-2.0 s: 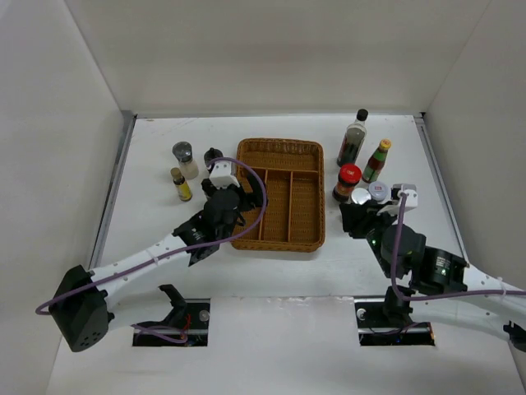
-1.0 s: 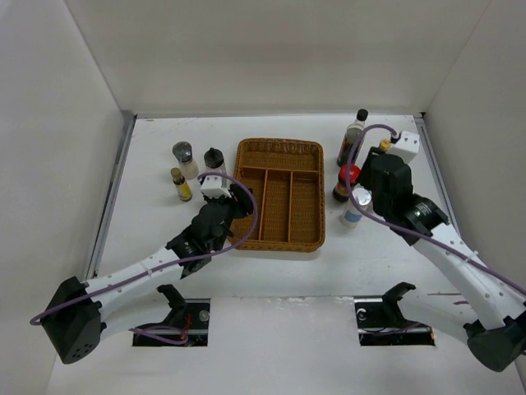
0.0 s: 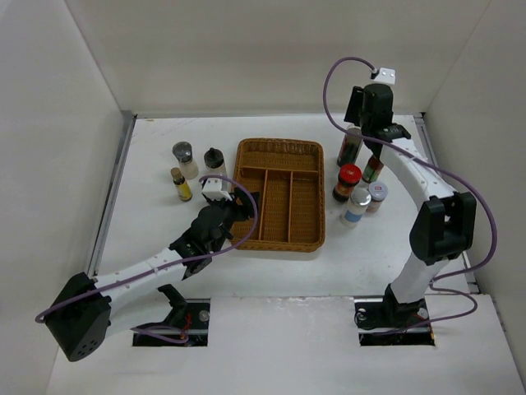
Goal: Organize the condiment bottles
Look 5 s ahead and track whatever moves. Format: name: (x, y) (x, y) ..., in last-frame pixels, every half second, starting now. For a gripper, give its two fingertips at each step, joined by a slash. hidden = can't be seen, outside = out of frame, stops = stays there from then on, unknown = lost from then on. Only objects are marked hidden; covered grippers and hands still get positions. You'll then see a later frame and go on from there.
tall black-capped dark sauce bottle: (353, 140) (353, 140) (348, 117) (323, 118) (297, 128) (283, 139) (281, 143) stops
robot's right gripper: (352, 109)/(369, 112) (356, 112)/(366, 114) (357, 88)/(368, 89) (300, 94)/(311, 93) (286, 101)/(296, 99) (278, 114)/(288, 113) (271, 110)/(294, 108) (371, 122)/(385, 127) (377, 140)/(398, 149) (378, 138)/(392, 144) (380, 138)/(390, 142)

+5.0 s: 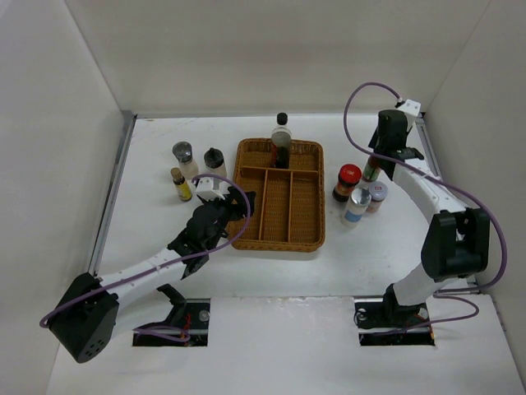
green-label bottle with yellow cap: (375, 162) (354, 123) (312, 141) (306, 148) (306, 149) (306, 149) (306, 149) (306, 149) (306, 149) (306, 149) hidden
red-lidded jar: (346, 183) (346, 183) (346, 183) (346, 183) (346, 183) (346, 183) (346, 183) (345, 179) (303, 167) (286, 173) (279, 177)
robot's right gripper: (380, 138)/(390, 142) (357, 101)/(368, 104) (311, 116)/(322, 117) (304, 128)/(314, 129) (310, 124)/(330, 126) (338, 158)/(365, 162) (338, 172)/(362, 175) (339, 168)/(360, 170) (295, 156)/(316, 154) (271, 163)/(291, 159) (264, 162)/(288, 157)

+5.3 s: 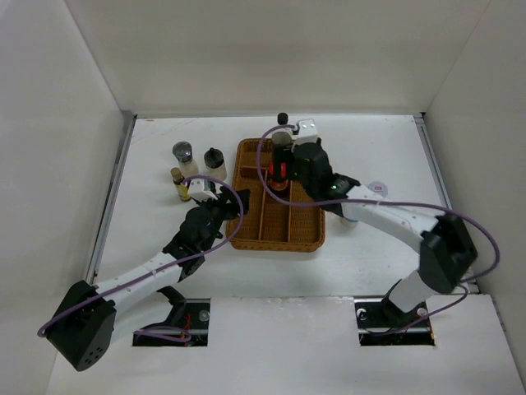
blue-label shaker with silver lid: (356, 207) (354, 204) (352, 200) (341, 192) (308, 176) (304, 181) stops
short white-lidded jar: (376, 197) hidden hidden hidden (376, 197) (376, 197) hidden (376, 197) (363, 191) (318, 204) (305, 209)
robot's left gripper: (228, 192)/(247, 189) (231, 193)/(250, 191) (231, 193)/(250, 191) (236, 193)/(255, 192) (238, 192)/(257, 192) stops
robot's right gripper: (274, 160)/(298, 156) (350, 175)/(377, 183) (351, 192)/(371, 197) (336, 172)/(355, 175) (301, 165)/(320, 165) (294, 162)/(319, 162) (371, 164)/(391, 173) (365, 187)/(389, 197) (358, 181)/(377, 187) (308, 201)/(328, 199) (296, 205)/(315, 202)

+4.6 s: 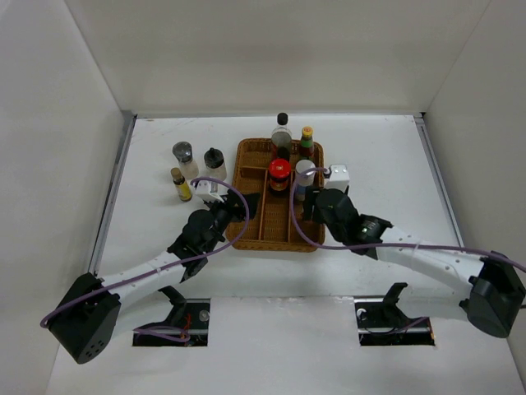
white shaker with black spout lid: (215, 164) (215, 164) hidden hidden hidden hidden hidden hidden (252, 151) stops
robot's left gripper: (239, 193)/(258, 193) (239, 194)/(259, 194) (227, 179)/(248, 177) (202, 163)/(228, 155) (202, 159)/(228, 153) (205, 161)/(226, 156) (206, 154)/(224, 151) (230, 129)/(250, 127) (240, 144)/(258, 143) (234, 142)/(259, 140) (187, 137)/(215, 126)
robot's right gripper: (304, 202)/(324, 200) (295, 205)/(315, 203) (300, 188)/(325, 187) (300, 203)/(317, 200) (293, 205)/(314, 201) (292, 205)/(314, 201) (294, 203)/(315, 199) (296, 203)/(317, 199) (296, 201)/(317, 198) (296, 201)/(317, 198) (304, 199)/(311, 198)

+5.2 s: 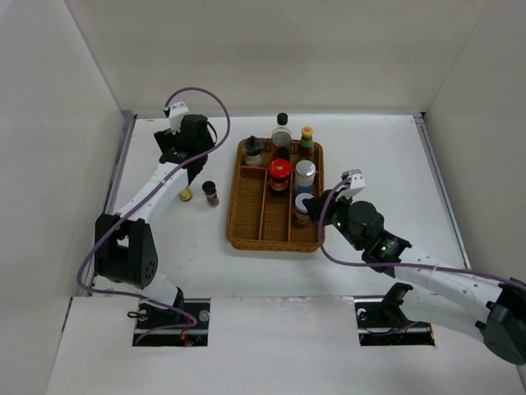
grey-topped salt grinder: hidden hidden (186, 160) (189, 154) (219, 133) (240, 164) hidden (254, 176) stops
robot's left gripper: (172, 151)/(200, 141) (167, 154)/(194, 145) (175, 155)/(193, 149) (171, 145)/(189, 138) (199, 119)/(220, 114) (225, 157)/(246, 156) (241, 167)/(261, 167) (238, 166)/(266, 165) (174, 161)/(197, 149) (168, 183)/(187, 172) (167, 178)/(181, 169)

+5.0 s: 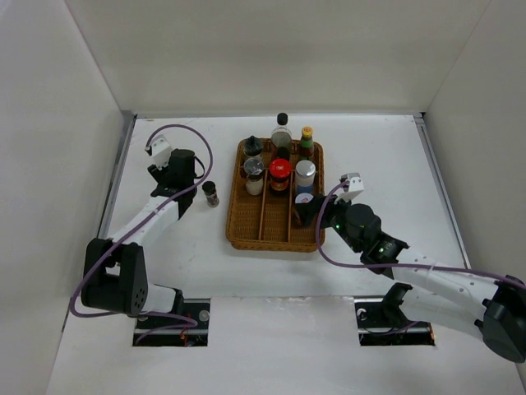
robot's left gripper: (168, 178)/(180, 170) (173, 174)/(181, 169) (218, 165)/(229, 163) (264, 185)/(275, 186) (272, 192)/(282, 193) (269, 190)/(290, 192) (235, 174)/(262, 172) (196, 185)/(221, 177) (203, 190)/(215, 186) (211, 172)/(225, 169) (243, 189)/(257, 189)
robot's right gripper: (296, 204)/(318, 200) (296, 204)/(318, 200) (298, 202)/(321, 199) (318, 193)/(340, 195) (318, 193)/(339, 196) (318, 194)/(340, 196) (321, 192)/(342, 195) (324, 195)/(335, 196) stops

